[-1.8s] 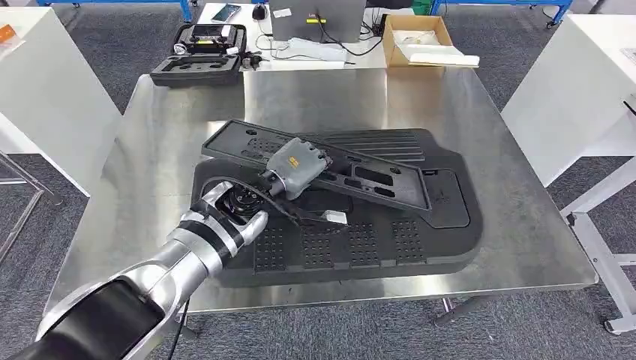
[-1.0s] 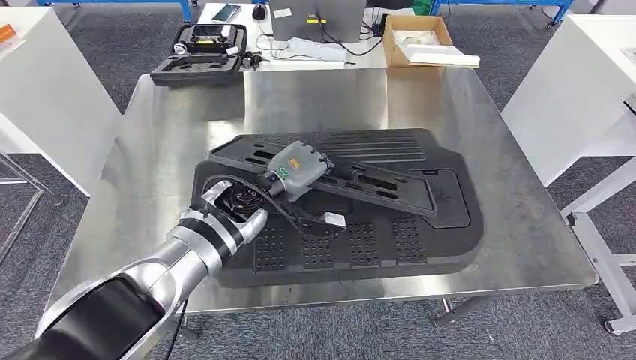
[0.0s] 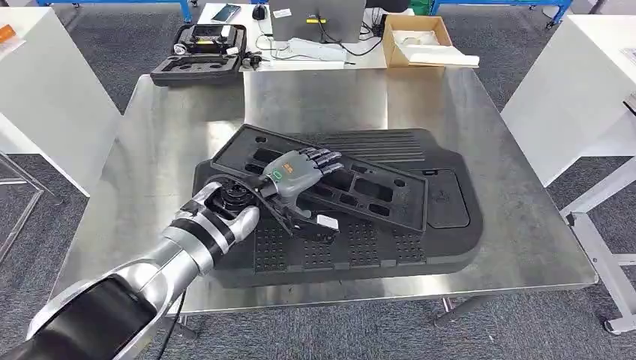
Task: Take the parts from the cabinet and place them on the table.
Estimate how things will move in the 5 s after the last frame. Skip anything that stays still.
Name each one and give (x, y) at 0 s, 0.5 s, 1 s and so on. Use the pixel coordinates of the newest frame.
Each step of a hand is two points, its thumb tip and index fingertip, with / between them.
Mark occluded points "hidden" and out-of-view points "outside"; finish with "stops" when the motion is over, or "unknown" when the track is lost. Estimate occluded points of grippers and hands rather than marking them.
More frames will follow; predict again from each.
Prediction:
black plastic slotted panel: (320, 179) (314, 174) (307, 168) (306, 161) (325, 143) (318, 125) (330, 107) (329, 88) (340, 71) (328, 57) (346, 42)
left robot hand: (320, 216)/(343, 165) (318, 214)/(337, 165) (316, 213)/(331, 165) (315, 212)/(326, 165) (313, 213)/(324, 164) (292, 212)/(301, 161) (251, 212)/(255, 161) (200, 222)/(197, 180) (157, 257)/(150, 230) (161, 323)/(152, 303) (186, 356)/(178, 341)

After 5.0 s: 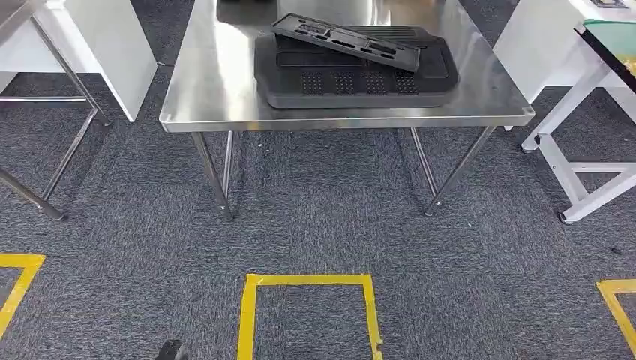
black plastic slotted panel: (346, 42) (335, 34) (403, 32) (446, 36) (534, 58) (582, 67) (618, 77) hidden hidden hidden hidden
left robot hand: (186, 356)/(178, 341) (195, 358)/(188, 349) (197, 358)/(190, 354) outside outside outside outside outside outside outside outside

